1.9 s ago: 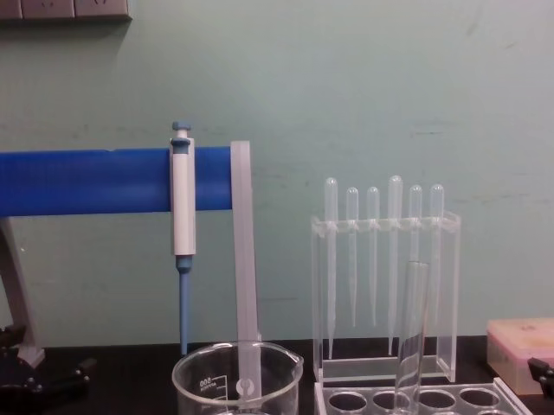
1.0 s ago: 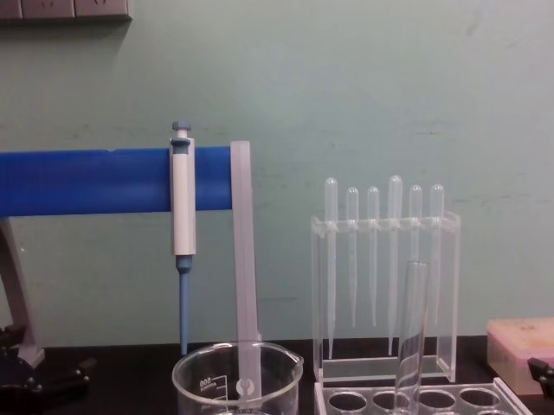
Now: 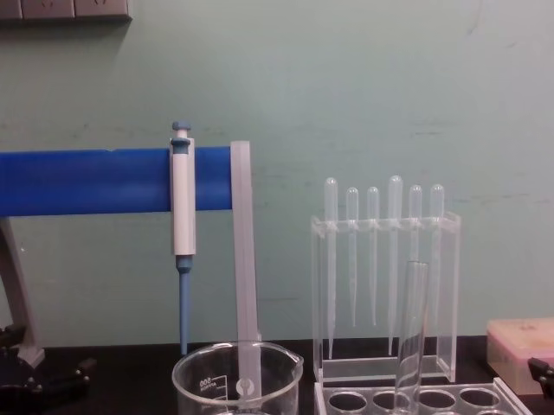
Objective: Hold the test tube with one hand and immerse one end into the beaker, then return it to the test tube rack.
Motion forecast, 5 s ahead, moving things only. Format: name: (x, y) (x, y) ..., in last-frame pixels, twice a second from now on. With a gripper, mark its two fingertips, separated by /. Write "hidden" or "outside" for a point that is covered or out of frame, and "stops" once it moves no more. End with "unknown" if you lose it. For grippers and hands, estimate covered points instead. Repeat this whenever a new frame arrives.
glass test tube: (409, 368) (409, 368) (409, 368) (408, 368) (405, 368) (407, 366) (413, 359) (410, 322) (394, 270) (337, 251) (280, 231)
robot's right gripper: (538, 368)/outside outside (506, 338)/outside (385, 314)/(444, 308) (349, 300)/(403, 307) (363, 295)/(400, 298) (397, 293)/(411, 294) (388, 254)/(401, 252) (378, 189)/(391, 185) (354, 172)/(368, 168) (257, 145)/(273, 141)

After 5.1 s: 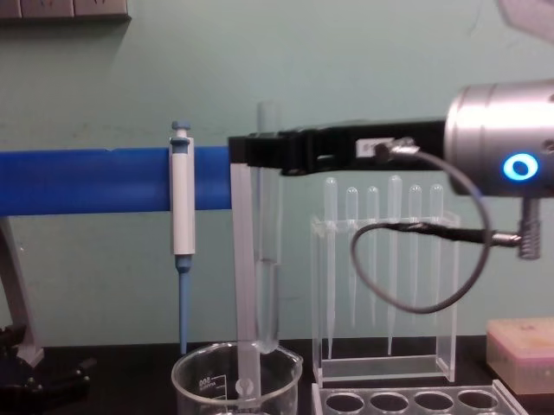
glass test tube: (268, 227) (257, 278) (245, 329) (238, 359) stops
robot's right gripper: (241, 151)/(256, 147) (203, 218)/(219, 212) (207, 289)/(223, 281) (207, 294)/(223, 286) stops

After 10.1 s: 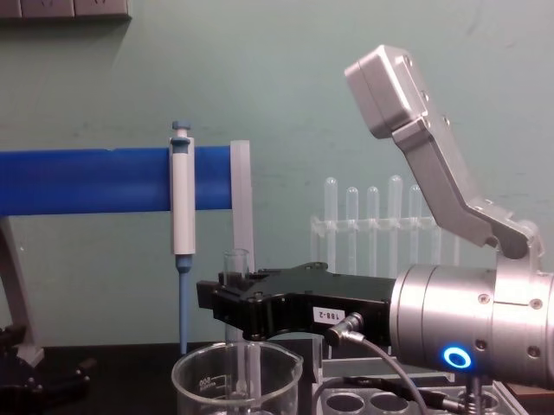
glass test tube: (238, 358) (238, 358) (238, 358) (238, 358) (238, 357) (237, 350) (234, 327) (234, 329) (234, 322) (246, 271) (322, 195)
robot's right gripper: (207, 293)/(223, 285) (207, 293)/(223, 285) (207, 293)/(223, 285) (207, 293)/(223, 285) (207, 293)/(223, 285) (206, 286)/(222, 278) (201, 257)/(217, 249) (201, 259)/(217, 251) (202, 257)/(218, 250) (202, 202)/(218, 196) (293, 105)/(308, 102)

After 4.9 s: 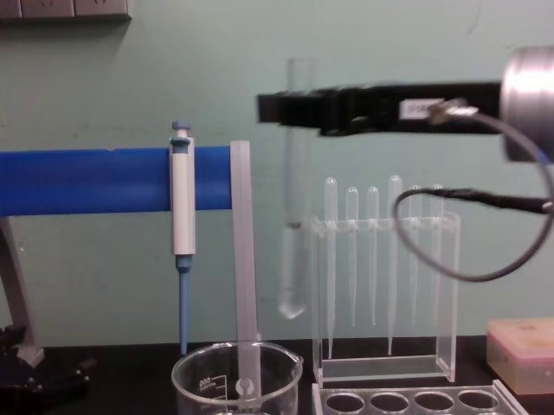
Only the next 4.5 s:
glass test tube: (297, 188) (399, 227) (410, 286) (409, 323) (405, 364) (397, 373) (375, 373) stops
robot's right gripper: (267, 111)/(282, 107) (379, 152)/(392, 147) (382, 210)/(395, 204) (381, 246)/(395, 240) (374, 301)/(388, 293) (364, 304)/(392, 288) (418, 207)/(475, 188) (531, 307)/outside outside outside

